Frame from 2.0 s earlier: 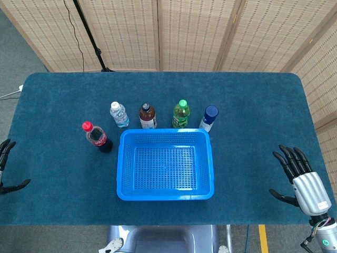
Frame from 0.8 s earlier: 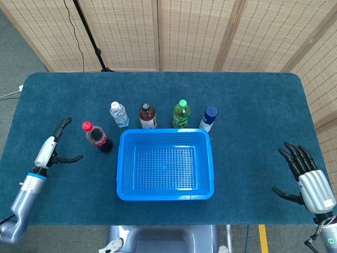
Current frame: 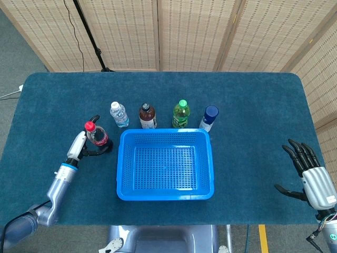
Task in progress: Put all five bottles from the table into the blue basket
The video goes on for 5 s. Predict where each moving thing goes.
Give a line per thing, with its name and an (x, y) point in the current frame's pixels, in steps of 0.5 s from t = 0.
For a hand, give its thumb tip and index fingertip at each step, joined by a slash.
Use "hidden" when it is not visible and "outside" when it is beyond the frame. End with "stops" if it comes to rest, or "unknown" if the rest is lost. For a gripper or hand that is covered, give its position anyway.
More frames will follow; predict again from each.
red-capped cola bottle: (99, 137) (93, 135) (78, 132) (107, 146) (137, 164) (147, 174) (137, 173) (131, 176) (133, 179) stops
left robot hand: (108, 147)/(100, 116) (101, 142)/(100, 125) (90, 139)/(88, 122) (117, 157)/(121, 135) (144, 174)/(148, 156) (151, 184)/(156, 163) (141, 182)/(145, 148) (126, 175)/(126, 140) (93, 157)/(82, 118) (82, 141)/(71, 103) (93, 134)/(83, 100)
right robot hand: (275, 185)/(282, 146) (273, 187)/(280, 147) (270, 188)/(275, 149) (267, 189)/(272, 151) (267, 190)/(271, 151) (266, 190)/(269, 151) (266, 190)/(269, 151) (266, 190)/(269, 152) (265, 190)/(269, 151) (263, 189)/(267, 151) (262, 188)/(265, 149)

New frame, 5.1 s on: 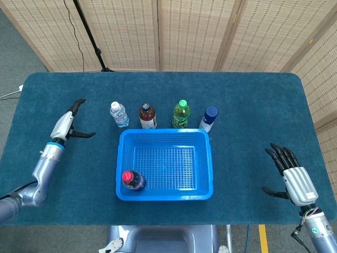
clear water bottle: (120, 115) (120, 115) (119, 114) (118, 111) (116, 106) (111, 113) (134, 146) (143, 159) (136, 160) stops
left robot hand: (95, 133)/(85, 100) (115, 129)/(106, 97) (123, 122)/(115, 95) (121, 113)/(116, 92) (119, 108)/(118, 89) (112, 117)/(117, 93) (135, 152)/(145, 130) (148, 164)/(157, 141) (142, 162)/(149, 131) (113, 151)/(116, 114) (66, 142)/(61, 106)
right robot hand: (262, 188)/(265, 149) (264, 185)/(266, 146) (264, 183)/(267, 145) (263, 183)/(266, 145) (264, 184)/(266, 145) (262, 185)/(263, 147) (262, 184)/(265, 146) (264, 184)/(267, 146) (264, 182)/(267, 144) (266, 172)/(272, 133) (256, 149)/(263, 110)

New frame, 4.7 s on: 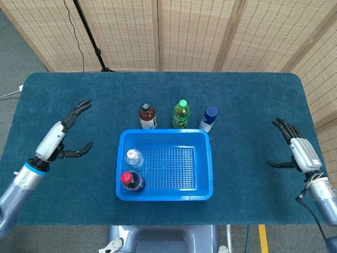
blue and white bottle: (209, 119) (209, 119) (209, 119) (209, 119) (209, 119) (213, 116) (217, 114) (221, 122) (205, 157) (196, 168) (192, 159)
left robot hand: (92, 142)/(91, 105) (49, 141)/(41, 106) (41, 147)/(32, 114) (37, 150)/(27, 118) (35, 149)/(25, 117) (35, 148)/(24, 116) (34, 148)/(23, 116) (33, 150)/(23, 118) (36, 151)/(27, 119) (38, 151)/(29, 119) (38, 152)/(29, 119)
right robot hand: (266, 161)/(272, 122) (250, 141)/(258, 102) (230, 134)/(237, 98) (215, 129)/(221, 96) (206, 131)/(211, 99) (208, 123)/(212, 103) (210, 117)/(213, 106) (213, 126)/(214, 114) (198, 163)/(197, 151) (190, 175)/(188, 161) (198, 177)/(188, 139)

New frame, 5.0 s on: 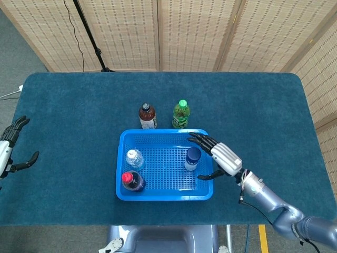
blue and white bottle: (192, 159) (194, 161) (194, 162) (194, 162) (194, 162) (194, 162) (194, 162) (194, 162) (196, 171) (200, 187) (199, 187)
green bottle: (181, 115) (181, 115) (181, 115) (181, 115) (182, 115) (183, 114) (190, 118) (191, 134) (185, 146) (179, 154) (179, 154)
left robot hand: (38, 152)/(29, 119) (39, 152)/(31, 120) (40, 151)/(32, 119) (40, 149)/(32, 118) (41, 149)/(32, 118) (41, 149)/(32, 118) (42, 150)/(35, 119) (43, 151)/(37, 120) (45, 152)/(38, 120) (46, 151)/(39, 120) (68, 139)/(63, 105)
right robot hand: (198, 177)/(188, 139) (217, 141)/(218, 100) (202, 131)/(202, 93) (186, 126)/(186, 92) (180, 123)/(181, 97) (178, 118)/(180, 100) (187, 126)/(186, 106) (189, 142)/(185, 121) (192, 151)/(183, 123) (197, 157)/(184, 120) (234, 159)/(231, 121)

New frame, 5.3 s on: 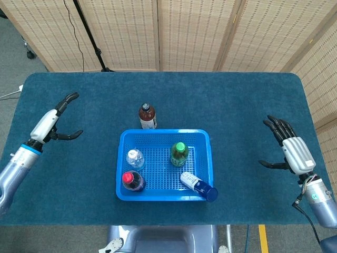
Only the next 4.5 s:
brown tea bottle: (148, 117) (148, 117) (148, 117) (149, 114) (151, 107) (152, 100) (147, 126) (152, 139) (160, 177) (159, 167)
left robot hand: (82, 131)/(78, 95) (107, 126)/(106, 92) (131, 125)/(130, 93) (144, 122)/(144, 98) (147, 116)/(146, 95) (147, 109)/(144, 88) (140, 133)/(142, 110) (144, 142)/(149, 120) (141, 144)/(152, 116) (113, 131)/(120, 101)
right robot hand: (259, 161)/(263, 122) (263, 165)/(270, 126) (262, 164)/(269, 126) (260, 164)/(267, 125) (259, 165)/(265, 126) (258, 165)/(264, 126) (257, 166)/(263, 127) stops

